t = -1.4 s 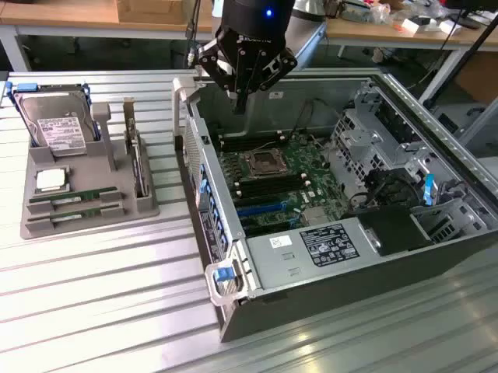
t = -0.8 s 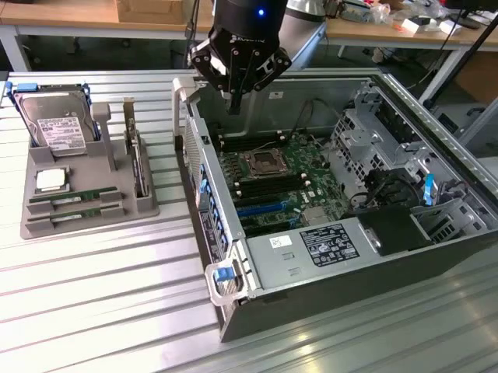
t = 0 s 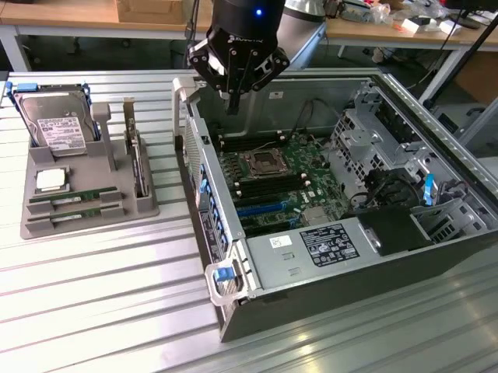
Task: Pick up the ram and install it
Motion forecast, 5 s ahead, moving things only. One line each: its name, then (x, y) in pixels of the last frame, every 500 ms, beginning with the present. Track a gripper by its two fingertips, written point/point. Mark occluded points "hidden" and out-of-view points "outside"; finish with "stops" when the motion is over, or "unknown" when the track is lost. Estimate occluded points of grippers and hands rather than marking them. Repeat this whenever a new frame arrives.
gripper: (233, 112)/(233, 112) (232, 112)/(231, 112) (231, 112)/(230, 112) (230, 112)/(229, 112) (229, 112)/(228, 112) (228, 112)/(227, 112) (227, 112)/(227, 112) (226, 112)/(226, 112) (223, 112)/(223, 112) stops

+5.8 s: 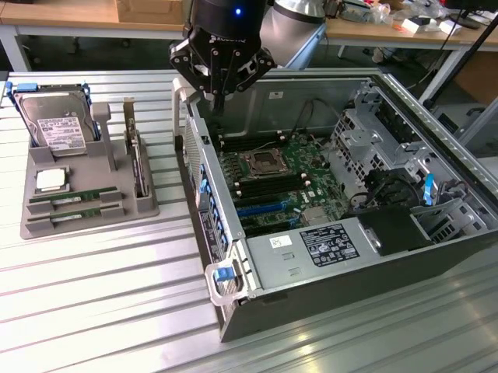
gripper: (219, 113)/(219, 113) (218, 113)/(218, 113) (217, 113)/(217, 113) (216, 113)/(215, 113) (215, 113)/(214, 113) (214, 113)/(213, 113) (213, 113)/(213, 113) (211, 113)/(211, 113) (208, 114)/(207, 114) (201, 114)/(200, 114) (197, 115)/(196, 115)

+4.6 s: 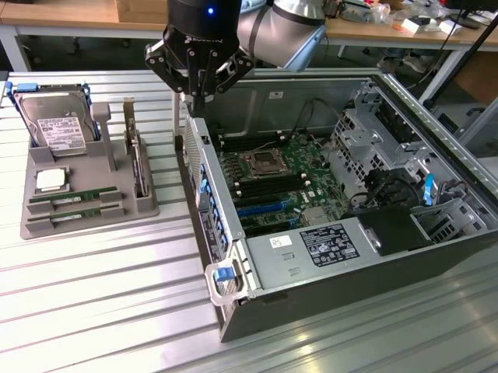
gripper: (200, 114)/(200, 114) (196, 115)/(196, 115) (192, 115)/(192, 115) (189, 115)/(189, 115) (187, 115)/(187, 115) (185, 115)/(185, 115) (182, 116)/(181, 116) (178, 116)/(177, 116) (175, 116)/(174, 116) (172, 116)/(172, 116) (169, 117)/(169, 117)

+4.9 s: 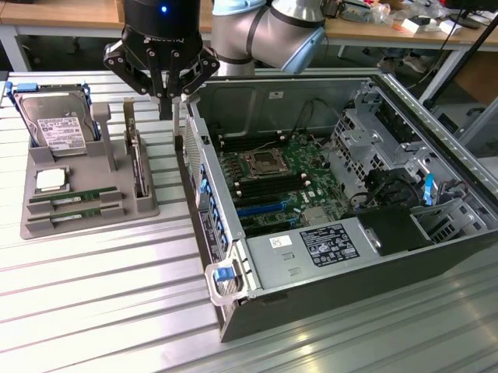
gripper: (170, 117)/(169, 117) (167, 117)/(167, 117) (165, 117)/(164, 117) (163, 117)/(163, 117) (162, 117)/(161, 117) (156, 117)/(156, 117) (152, 118)/(152, 118) (149, 118)/(148, 118) (146, 118)/(146, 118) (144, 118)/(143, 118) (141, 119)/(140, 119)

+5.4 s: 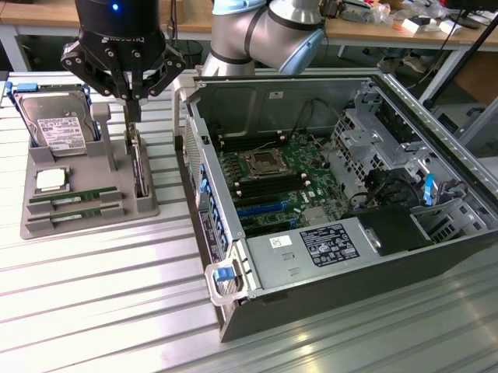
gripper: (138, 119)/(138, 119) (135, 119)/(134, 119) (131, 119)/(131, 119) (128, 119)/(128, 119) (122, 120)/(122, 120) (112, 120)/(112, 120) stops

